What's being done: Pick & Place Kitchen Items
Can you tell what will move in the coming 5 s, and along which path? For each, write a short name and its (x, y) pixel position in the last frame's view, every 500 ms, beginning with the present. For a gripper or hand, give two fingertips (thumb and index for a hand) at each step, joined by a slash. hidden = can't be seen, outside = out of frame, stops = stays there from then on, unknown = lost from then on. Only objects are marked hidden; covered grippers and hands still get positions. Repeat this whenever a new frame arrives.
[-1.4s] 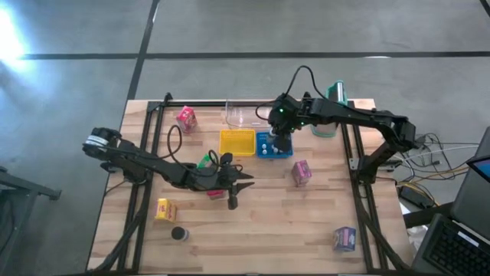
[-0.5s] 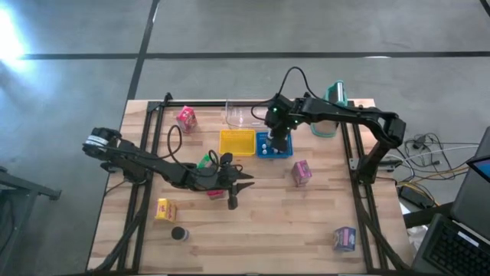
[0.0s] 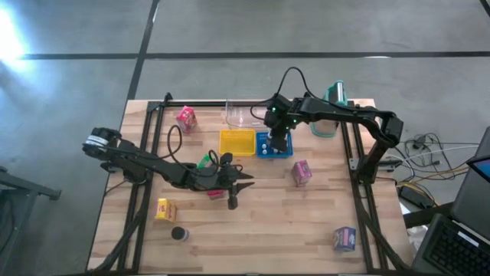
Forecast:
robot's left gripper: (253, 177)/(254, 182) (253, 177)/(254, 182) (253, 177)/(254, 182) (253, 176)/(254, 181) (246, 165)/(247, 171) (232, 152)/(234, 158) (228, 141)/(230, 147) (222, 133)/(225, 138) (211, 126)/(214, 131) stops
robot's right gripper: (270, 135)/(270, 133) (269, 136)/(270, 132) (273, 128)/(275, 121) (290, 140)/(291, 136) (298, 152)/(298, 151) (316, 167)/(318, 161) (306, 157)/(316, 149) (298, 163)/(311, 153) (292, 168)/(305, 160) (295, 173)/(309, 165) (294, 178)/(306, 171)

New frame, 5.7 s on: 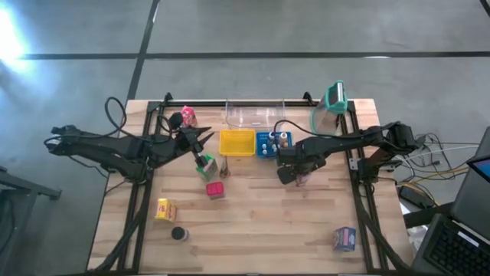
purple box: (301, 173) (300, 173) (289, 167) (279, 161) (268, 150) (269, 124) (268, 110) (269, 102) stops
human hand: outside outside outside outside outside outside outside outside (288, 267)/(299, 253) (285, 262)/(295, 248) (282, 259)/(292, 245)
robot's right gripper: (291, 177)/(301, 173) (292, 176)/(300, 172) (293, 176)/(300, 173) (285, 174)/(290, 170) (268, 159)/(271, 153) (267, 126)/(271, 121) (265, 110)/(270, 107) (259, 102)/(264, 97) (267, 106)/(268, 100) (269, 108)/(269, 102) (269, 109)/(270, 103)

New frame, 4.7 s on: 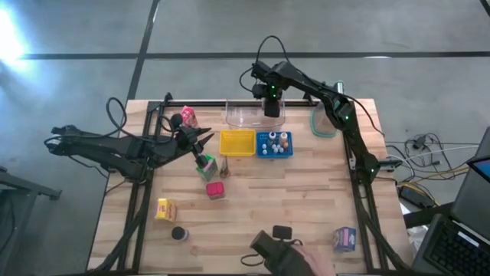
human hand: (283, 261)/(293, 246) (282, 259)/(291, 244) (281, 257)/(288, 242) (284, 252)/(292, 242) (289, 249)/(296, 243) (292, 255)/(300, 249) outside outside outside outside outside
robot's left gripper: (211, 128)/(214, 132) (211, 128)/(214, 132) (210, 128)/(213, 132) (210, 128)/(213, 132) (210, 128)/(213, 133) (210, 128)/(213, 133) (196, 112)/(199, 116) (189, 106)/(193, 110) (193, 109)/(196, 113) stops
robot's right gripper: (269, 107)/(270, 101) (270, 110)/(270, 104) (270, 111)/(269, 105) (270, 111)/(270, 103) (270, 108)/(270, 98) (270, 102)/(271, 91) (273, 111)/(274, 108) (301, 126)/(301, 126) (317, 139)/(317, 139) (319, 184)/(319, 184) (336, 209)/(336, 209)

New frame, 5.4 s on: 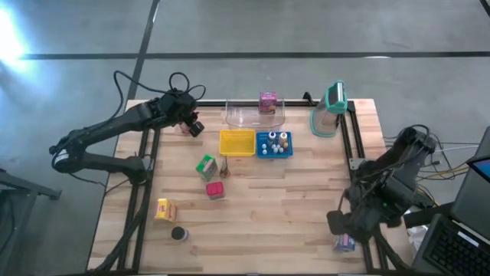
robot's right gripper: (355, 230)/(355, 230) (359, 242)/(359, 242) (354, 235)/(364, 235) (348, 230)/(361, 230) (342, 231)/(358, 231) (342, 237)/(357, 236) (337, 237)/(351, 237) (339, 238)/(351, 237) (338, 238)/(348, 237) (334, 235)/(342, 234) (322, 221)/(328, 219)

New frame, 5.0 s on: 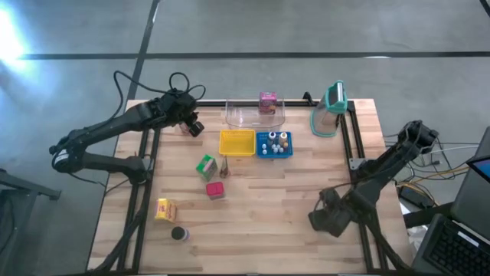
blue box: hidden (306, 192) (288, 158) (281, 125) (275, 107) (271, 108) (269, 110) stops
human hand: outside outside outside outside outside (294, 265)/(301, 263) (290, 260)/(297, 258) (287, 258)/(295, 256) (284, 256)/(294, 253) (282, 255)/(292, 251) outside
robot's right gripper: (322, 221)/(328, 219) (305, 200)/(311, 197) (289, 162)/(293, 157) (280, 122)/(284, 116) (276, 110)/(277, 104) (270, 109)/(271, 103) (270, 115)/(271, 108) (268, 118)/(268, 112) (267, 117)/(268, 109) (266, 114)/(267, 104) (266, 104)/(269, 95)

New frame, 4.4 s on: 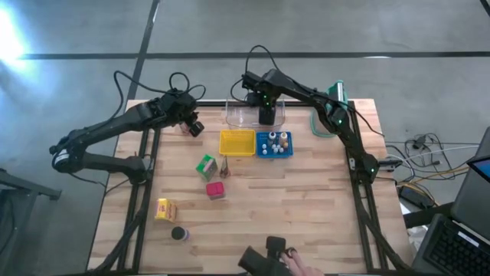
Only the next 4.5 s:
robot's left gripper: (195, 108)/(198, 111) (195, 108)/(198, 111) (195, 108)/(198, 111) (195, 108)/(198, 111) (195, 108)/(198, 111) (195, 108)/(198, 111) (194, 108)/(197, 112) (183, 111)/(187, 114) (178, 108)/(186, 116) (177, 106)/(189, 114)
robot's right gripper: (266, 116)/(267, 106) (265, 106)/(267, 97) (272, 105)/(273, 100) (297, 125)/(297, 125) (316, 134)/(316, 134) (323, 142)/(323, 142) (335, 144)/(335, 144) (346, 142)/(346, 142) stops

